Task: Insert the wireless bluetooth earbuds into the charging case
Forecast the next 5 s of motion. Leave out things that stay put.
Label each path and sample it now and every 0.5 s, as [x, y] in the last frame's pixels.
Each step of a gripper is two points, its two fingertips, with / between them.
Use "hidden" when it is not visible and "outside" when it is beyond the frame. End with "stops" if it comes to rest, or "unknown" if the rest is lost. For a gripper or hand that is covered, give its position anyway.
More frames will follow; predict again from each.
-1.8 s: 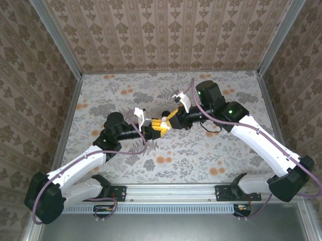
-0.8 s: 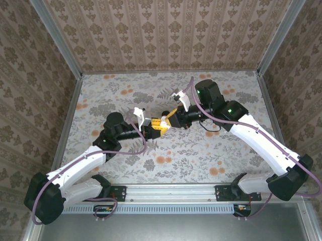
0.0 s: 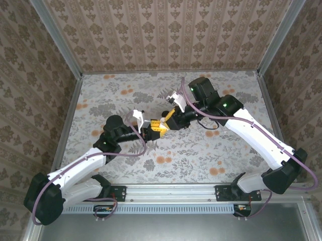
robot's left gripper: [165, 126]/[166, 129] [164, 125]/[165, 128] [164, 123]/[165, 126] [162, 121]/[163, 124] [160, 121]/[161, 124] [160, 124]/[161, 126] [161, 125]/[162, 127] stops
robot's right gripper: [164, 125]/[165, 121] [162, 125]/[166, 118] [162, 119]/[168, 113] [175, 108]/[185, 103] [213, 114]/[222, 116] [224, 122]/[226, 122] [225, 124]/[226, 125] [227, 140]/[229, 141] [219, 144]/[224, 147] [217, 147]/[223, 151] [216, 145]/[222, 149]

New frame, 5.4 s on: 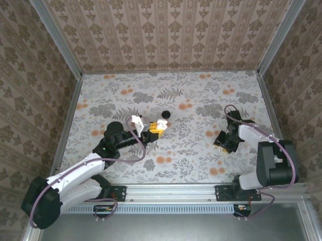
white charging case: [162, 125] [162, 125] [163, 124] [164, 124] [165, 124] [166, 123] [169, 117] [172, 116] stops
white earbud: [219, 149] [219, 149] [219, 149] [218, 147] [213, 141] [209, 134] hidden hidden hidden hidden hidden
robot's left gripper: [161, 127]/[162, 130] [161, 127]/[163, 129] [162, 127]/[164, 129] [163, 126]/[164, 129] [164, 126]/[165, 129] [165, 126]/[166, 128] [168, 119]/[169, 121] [172, 119]/[174, 121] stops
robot's right gripper: [217, 146]/[223, 150] [217, 142]/[225, 145] [217, 148]/[223, 149] [218, 147]/[220, 147] [213, 140]/[215, 141] [208, 126]/[209, 126] [197, 113]/[197, 113] [184, 110]/[185, 110] [180, 111]/[180, 111] [176, 112]/[176, 112] [175, 113]/[176, 113]

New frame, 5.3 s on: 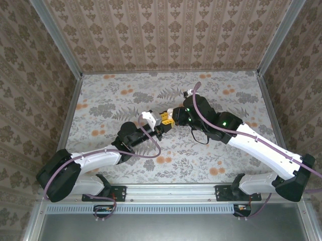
white charging case: [172, 114] [172, 114] [171, 113] [171, 116] [173, 122] [173, 127] [173, 132] [173, 135] hidden hidden [193, 112]
robot's left gripper: [172, 116]/[174, 119] [172, 116]/[174, 118] [172, 116]/[174, 118] [170, 121]/[171, 123] [173, 123]/[173, 126] [169, 119]/[170, 122] [159, 131]/[161, 132] [183, 125]/[185, 126] [194, 115]/[196, 116] [187, 112]/[195, 114] [144, 91]/[159, 94]
robot's right gripper: [174, 113]/[177, 113] [173, 113]/[178, 113] [176, 107]/[183, 107] [183, 103]/[187, 105] [171, 112]/[172, 113] [173, 114]/[177, 115] [196, 113]/[208, 115] [208, 118]/[226, 120] [219, 129]/[239, 131] [224, 129]/[245, 131] [228, 123]/[247, 127]

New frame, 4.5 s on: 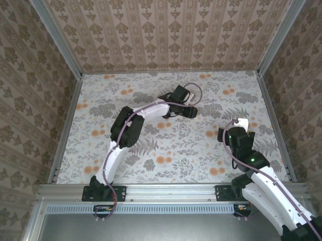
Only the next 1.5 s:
robot's left gripper: [187, 112]/[195, 114] [146, 91]/[160, 94] [101, 114]/[119, 114] [96, 119]/[113, 118]
robot's right gripper: [224, 129]/[245, 131] [228, 123]/[247, 127] [222, 113]/[240, 116] [219, 111]/[237, 113]

